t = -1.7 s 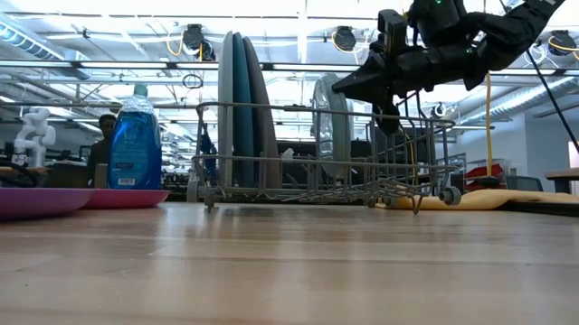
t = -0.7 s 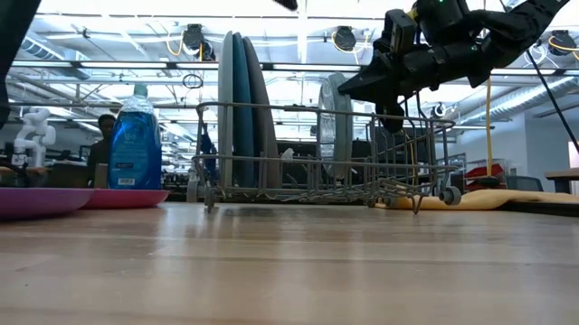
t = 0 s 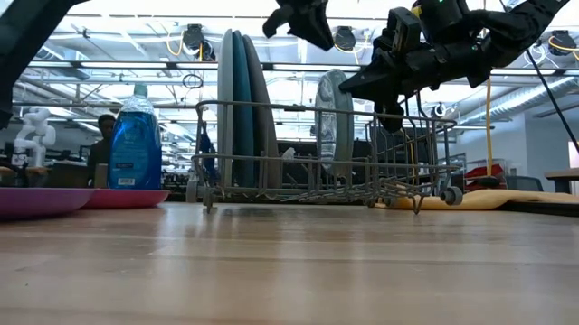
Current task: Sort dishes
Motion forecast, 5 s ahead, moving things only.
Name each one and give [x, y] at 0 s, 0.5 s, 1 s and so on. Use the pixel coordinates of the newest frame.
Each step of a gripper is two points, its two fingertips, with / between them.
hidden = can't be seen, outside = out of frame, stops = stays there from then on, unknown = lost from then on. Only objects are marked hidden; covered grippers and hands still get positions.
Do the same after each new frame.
large white plate: [225, 111] [225, 108] [224, 104] [224, 100] [224, 99] [226, 95] [229, 93] stops
blue plate: [242, 111] [242, 109] [242, 104] [244, 101] [245, 100] [247, 96] [251, 94] stops
gray plate: [260, 114] [260, 111] [262, 108] [266, 105] [268, 103] [270, 100] [273, 98] stops
robot's left gripper: [330, 43]/[326, 47] [326, 69]/[318, 73] [327, 79]/[320, 83] [332, 76]/[325, 80] [344, 65]/[336, 69] [336, 72]/[327, 76] [344, 80]/[335, 84] [341, 83]/[332, 86] [344, 73]/[335, 77] outside outside
robot's right gripper: [338, 89]/[338, 90] [338, 88]/[338, 89] [339, 89]/[339, 90] [341, 89]/[341, 90] [342, 91]/[342, 92] [343, 91]/[343, 92] [344, 93]/[344, 94] [345, 93]/[345, 94] [344, 88]/[344, 89] [343, 71]/[343, 71] [358, 75]/[358, 75]

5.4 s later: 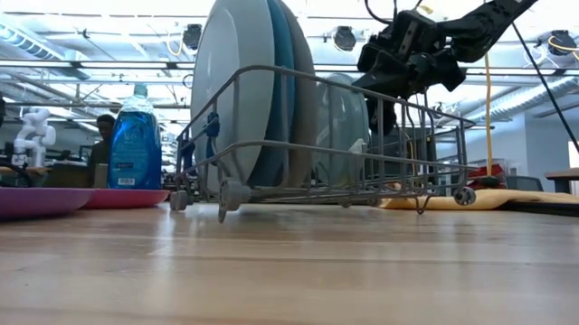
pale green bowl: [335, 129] [337, 122] [339, 119] [342, 116] [341, 117] [339, 118] [343, 118] [348, 117] [349, 116] [345, 119] [338, 143]
large white plate: [233, 88] [232, 77] [232, 76] [232, 76] [231, 77] [234, 79] stops
blue plate: [255, 89] [253, 79] [254, 78] [254, 78] [252, 78] [253, 81] [255, 82] stops
robot's right gripper: [354, 103]/[354, 103] [349, 67]/[349, 67] [354, 49]/[354, 49] [363, 70]/[363, 70] [362, 73]/[361, 77] [359, 68]/[352, 87] [358, 60]/[350, 78] [358, 45]/[347, 71] [362, 34]/[349, 60] [360, 38]/[349, 61] [354, 56]/[346, 74]

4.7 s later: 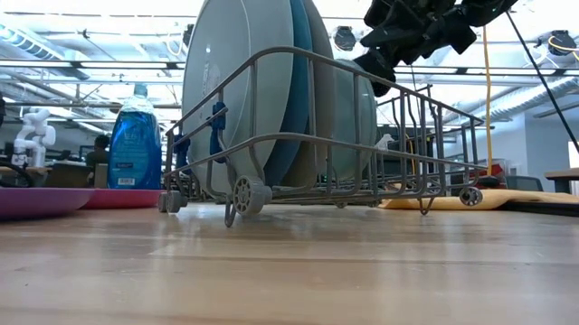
pale green bowl: [343, 120] [335, 159] [337, 166] [337, 166] [337, 166] [326, 168] [328, 97] [332, 87] [333, 100] [332, 117] [332, 133]
large white plate: [238, 80] [238, 80] [238, 80] [238, 80] [238, 80] [244, 91] stops
blue plate: [259, 82] [259, 82] [259, 82] [259, 82] [259, 82] [262, 93] stops
robot's right gripper: [358, 44]/[349, 64] [353, 58]/[345, 76] [355, 88]/[348, 98] [325, 57]/[323, 64] [317, 141]/[319, 141] [317, 162]/[318, 162] [323, 64]/[323, 64] [337, 42]/[337, 42] [344, 67]/[344, 67] [340, 102]/[340, 102] [347, 119]/[347, 119]

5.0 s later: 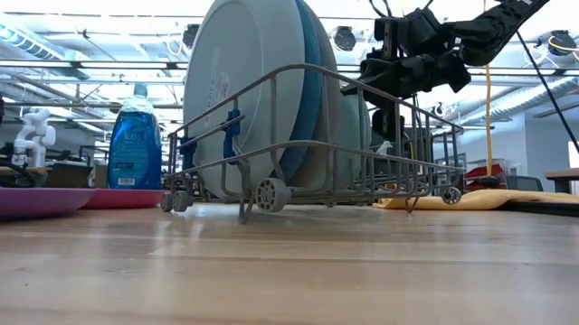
wire dish rack: [313, 147] [312, 147] [312, 146] [323, 149] [331, 150] [337, 150] [342, 150] stops
pale green bowl: [332, 133] [331, 133] [331, 134] [344, 135] [353, 135] [359, 135] [364, 135] stops
large white plate: [244, 91] [246, 89] [247, 88] [266, 92] [277, 94] [283, 95] [289, 96] stops
blue plate: [263, 93] [266, 91] [267, 90] [282, 95] [292, 97] [299, 98] [304, 99] stops
gray plate: [284, 97] [285, 96] [286, 95] [300, 99] [309, 101] [315, 101] [320, 102] stops
robot's right gripper: [347, 119]/[347, 119] [348, 112]/[350, 121] [351, 87]/[354, 117] [354, 80]/[358, 108] [346, 97]/[357, 120] [347, 97]/[361, 116] [346, 88]/[360, 105] [349, 91]/[362, 102] [354, 97]/[367, 99] [350, 88]/[361, 88] [338, 18]/[349, 23]

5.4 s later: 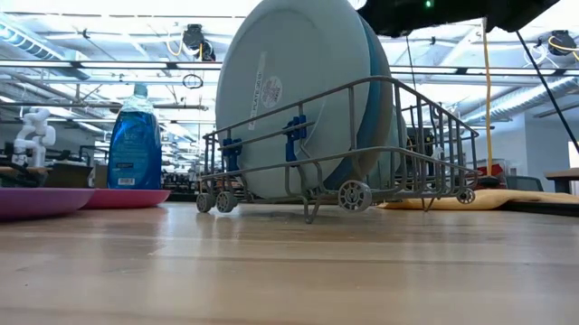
pale green bowl: [365, 138] [365, 138] [369, 145] [373, 152] stops
large white plate: [293, 97] [293, 97] [293, 97] [293, 97] [294, 97] [296, 97] [297, 97] [298, 97] [308, 98] [308, 98] [302, 97]
pink plate: [118, 198] [118, 198] [118, 198] [118, 198] [116, 197] [114, 197] [113, 196] [111, 196] [127, 157] [156, 117] [190, 83]
robot's left gripper: outside [131, 111]/[136, 114] [118, 175]/[127, 180] [105, 206]/[110, 210] [123, 190]/[123, 190] [112, 177]/[115, 182] [99, 205]/[105, 212] [105, 204]/[105, 205] [147, 149]/[147, 149] [162, 109]/[162, 109] [195, 55]/[195, 55]
robot's right gripper: [335, 23]/[345, 25] [346, 5]/[351, 10] outside/[358, 2] outside/[358, 3] outside/[358, 2] outside/[358, 2] outside/[358, 2] outside/[359, 1] outside/[358, 2] [355, 14]/[358, 17] [382, 68]/[384, 68]

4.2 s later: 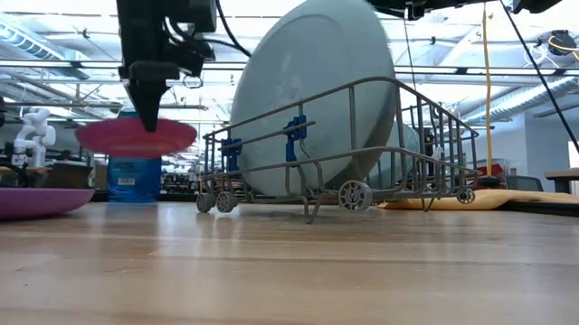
wire dish rack: [344, 151] [344, 151] [344, 151] [344, 151] [344, 151] [341, 149] [331, 148] [319, 148] [316, 149] [324, 148] [333, 147]
pale green bowl: [374, 153] [374, 153] [374, 153] [374, 153] [374, 153] [374, 153] [367, 152] [354, 152] [350, 151] [358, 151] [366, 150]
large white plate: [312, 98] [306, 98] [299, 97] [293, 97] [293, 97] [288, 93] [264, 91] [231, 92] [215, 92] [222, 91] [230, 89]
blue plate: hidden hidden hidden [308, 99] [308, 99] [304, 96] [284, 93] [255, 94] [241, 94] [249, 93] [257, 91]
gray plate: [323, 103] [323, 103] [323, 103] [323, 103] [323, 103] [320, 100] [302, 98] [276, 98] [263, 98] [272, 97] [281, 96]
pink plate: [136, 138] [170, 104] [204, 69] [238, 34] [242, 36] [242, 36] [242, 29] [242, 18] [244, 10] [246, 9] [249, 7]
robot's left gripper: [150, 131]/[150, 131] [171, 89]/[171, 89] [218, 37]/[218, 37] [240, 21]/[240, 21] [242, 23]/[242, 23] [244, 20]/[244, 20] [244, 20]/[244, 20] [244, 20]/[244, 20] [244, 20]/[244, 20] [244, 20]/[244, 20] [251, 11]/[251, 11]
robot's right gripper: outside/[358, 3] [363, 42]/[362, 42] [390, 65]/[392, 65] [419, 81]/[427, 83] [416, 110]/[422, 109] [420, 119]/[421, 119] [422, 111]/[422, 111] [416, 107]/[417, 107] [387, 95]/[388, 95] [421, 102]/[421, 102] [430, 103]/[431, 103]

